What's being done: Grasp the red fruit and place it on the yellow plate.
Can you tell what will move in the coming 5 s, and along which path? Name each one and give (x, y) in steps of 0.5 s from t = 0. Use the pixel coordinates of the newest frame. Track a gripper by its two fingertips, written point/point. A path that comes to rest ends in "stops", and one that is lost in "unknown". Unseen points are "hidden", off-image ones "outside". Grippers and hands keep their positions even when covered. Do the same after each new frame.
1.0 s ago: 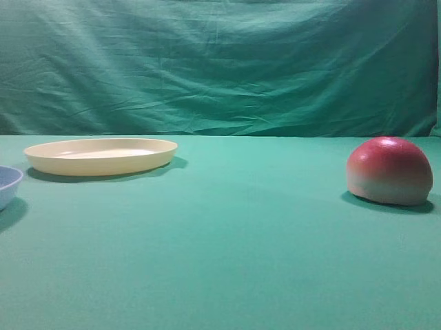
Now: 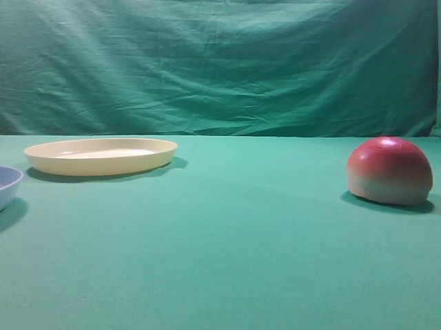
red fruit: (389, 171) (389, 171) (389, 171) (389, 171) (389, 171) (389, 171) (389, 171) (389, 171) (383, 163) (302, 56) (144, 36)
black robot gripper: outside outside outside outside outside outside (389, 107)/(426, 109) (375, 138)/(423, 133) (363, 172)/(411, 159) (289, 73)/(323, 60) (131, 51)/(162, 43)

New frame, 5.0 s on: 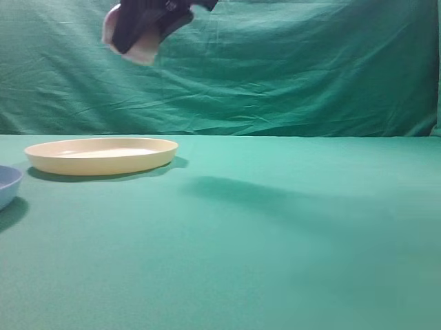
red fruit: (131, 34) (104, 112) (96, 128) (88, 144) stops
black robot gripper: (118, 50)/(149, 43) (76, 129)/(125, 121) outside outside outside outside outside outside outside outside outside

